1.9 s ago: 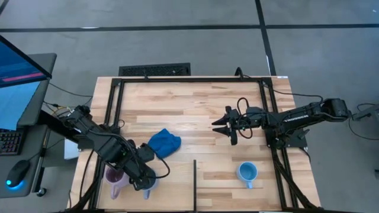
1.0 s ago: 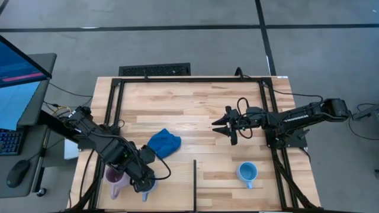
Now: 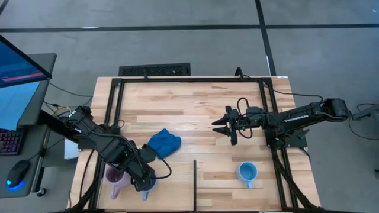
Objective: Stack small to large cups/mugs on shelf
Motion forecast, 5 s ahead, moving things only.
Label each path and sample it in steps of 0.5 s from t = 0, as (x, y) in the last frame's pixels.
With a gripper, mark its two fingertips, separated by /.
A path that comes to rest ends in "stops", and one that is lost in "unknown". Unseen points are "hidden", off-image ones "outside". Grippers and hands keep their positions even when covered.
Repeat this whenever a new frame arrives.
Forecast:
robot's left gripper: (142, 170)/(142, 171) (141, 170)/(142, 172) (141, 168)/(143, 172) (143, 152)/(145, 156) (138, 107)/(140, 113) (130, 103)/(133, 108) (136, 120)/(138, 124) (136, 120)/(137, 125) (135, 120)/(136, 125) (142, 108)/(143, 113) (144, 108)/(145, 112)

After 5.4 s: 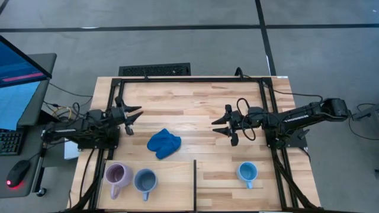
robot's right gripper: (213, 130)/(212, 123) (213, 132)/(212, 125) (213, 130)/(212, 124) (212, 126)/(212, 120) (213, 126)/(213, 120) (228, 122)/(229, 116) (240, 135)/(242, 130) (243, 150)/(245, 144) (248, 163)/(249, 156) (241, 165)/(242, 158) (244, 171)/(243, 166)

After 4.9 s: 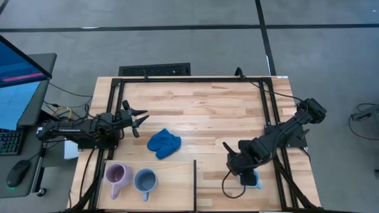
light blue mug: (249, 178) (249, 179) (246, 178) (242, 173) (237, 167) (231, 161) (222, 152) (207, 151) (188, 160) (186, 167) (183, 173)
robot's right gripper: (243, 170)/(242, 165) (245, 173)/(243, 168) (242, 173)/(240, 168) (235, 169)/(235, 166) (230, 160)/(230, 160) (232, 152)/(232, 152) (224, 141)/(224, 141) (214, 138)/(214, 138) (192, 150)/(192, 150) (192, 153)/(192, 153) (187, 164)/(187, 164)

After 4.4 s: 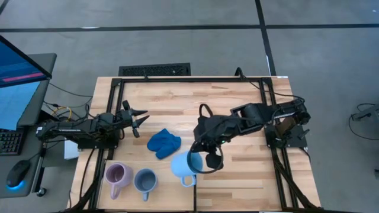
light blue mug: (187, 166) (184, 172) (181, 177) (186, 176) (187, 179) (186, 179) (185, 179) (185, 179) (183, 180) stops
robot's right gripper: (193, 152)/(193, 152) (187, 163)/(187, 163) (186, 165)/(186, 165) (193, 164)/(193, 164) (193, 167)/(193, 167) (192, 168)/(192, 168) (191, 167)/(191, 166) (191, 167)/(191, 166) (188, 168)/(188, 168) (188, 171)/(188, 171) (187, 171)/(187, 171)

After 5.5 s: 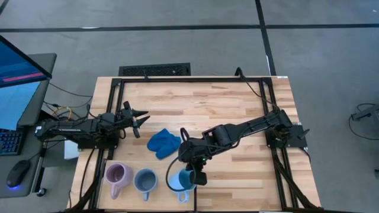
robot's right gripper: (187, 171)/(187, 170) (188, 168)/(188, 168) (188, 162)/(188, 162) (185, 166)/(185, 166) (188, 165)/(188, 165) (187, 166)/(187, 165) (186, 166)/(186, 165) stops

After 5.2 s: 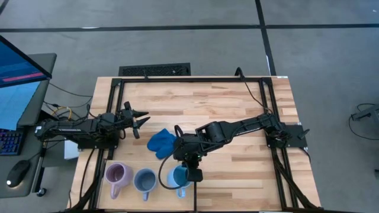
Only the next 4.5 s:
robot's right gripper: (183, 167)/(183, 165) (183, 167)/(183, 165) (182, 168)/(181, 165) (182, 170)/(181, 162) (181, 170)/(179, 162) (180, 170)/(178, 162) (181, 168)/(178, 159) (180, 169)/(177, 161) (180, 184)/(178, 177) (177, 176)/(175, 171)

